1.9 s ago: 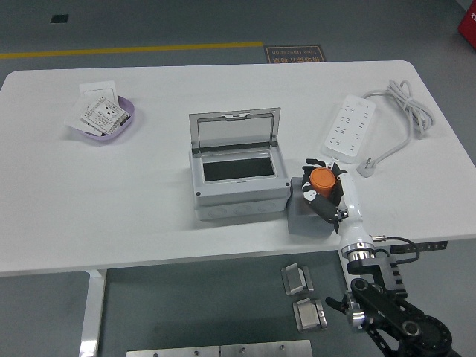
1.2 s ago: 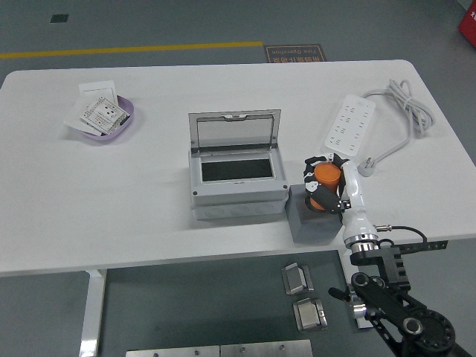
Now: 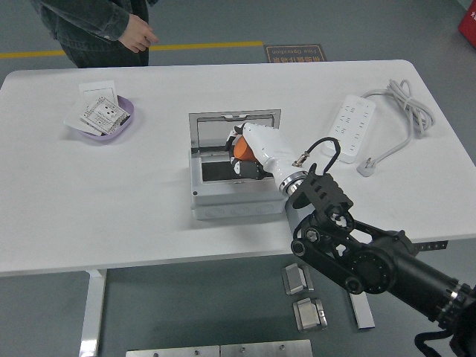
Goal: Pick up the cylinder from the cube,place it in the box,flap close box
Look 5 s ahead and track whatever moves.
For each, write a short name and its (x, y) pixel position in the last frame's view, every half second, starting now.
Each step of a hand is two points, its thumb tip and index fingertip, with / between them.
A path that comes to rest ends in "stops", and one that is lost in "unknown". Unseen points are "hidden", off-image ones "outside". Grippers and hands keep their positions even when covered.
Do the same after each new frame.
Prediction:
orange cylinder: (251, 152) (237, 156) (239, 157) (251, 168) (254, 169) (254, 169) (236, 167) hidden hidden hidden hidden
transparent box lid: (235, 130) (235, 130) (235, 130) (235, 130) (235, 130) (235, 130) (235, 130) (235, 131) (234, 135) (234, 142) (235, 151)
robot hand: (232, 159)/(227, 144) (216, 164)/(210, 154) (213, 163)/(208, 150) (209, 170)/(208, 142) (211, 158)/(214, 123) (210, 137)/(214, 101) (212, 127)/(220, 93) (213, 131)/(224, 96) (215, 148)/(225, 113) (218, 163)/(227, 126) (223, 174)/(232, 136)
human hand on the left: (152, 31)/(158, 41) (182, 61)/(189, 71) (180, 68)/(170, 79) (165, 72)/(162, 78) (144, 81)/(148, 85) (225, 155)/(206, 167) (199, 146)/(192, 173) (144, 71)/(147, 79) outside outside outside
human hand on the right: outside (234, 40)/(242, 42) (234, 97)/(235, 112) (232, 109)/(237, 126) (231, 107)/(237, 137) (233, 105)/(237, 137) (234, 103)/(238, 137) (233, 102)/(237, 137) (232, 99)/(237, 138) (231, 96)/(236, 134) (232, 95)/(236, 137)

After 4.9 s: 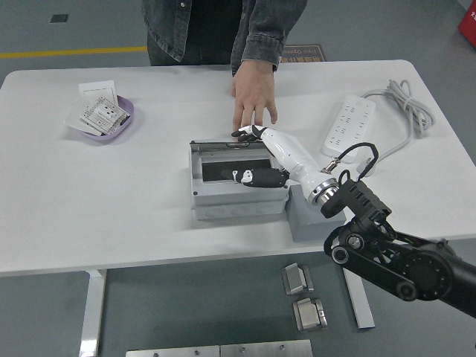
transparent box lid: (235, 147) (237, 164) stops
robot hand: (222, 173)/(231, 135) (227, 178)/(233, 142) (248, 161)/(259, 132) (335, 134)/(346, 117) (436, 141)/(421, 115) (465, 131)/(454, 101) (475, 123)/(466, 85) (475, 115)/(471, 76) (468, 108)/(462, 75) (437, 115)/(436, 84) (417, 116)/(424, 84)
human hand on the right: (232, 94)/(236, 137) (234, 95)/(237, 139) (233, 100)/(237, 141) (131, 50)/(152, 60) outside outside outside outside outside outside outside

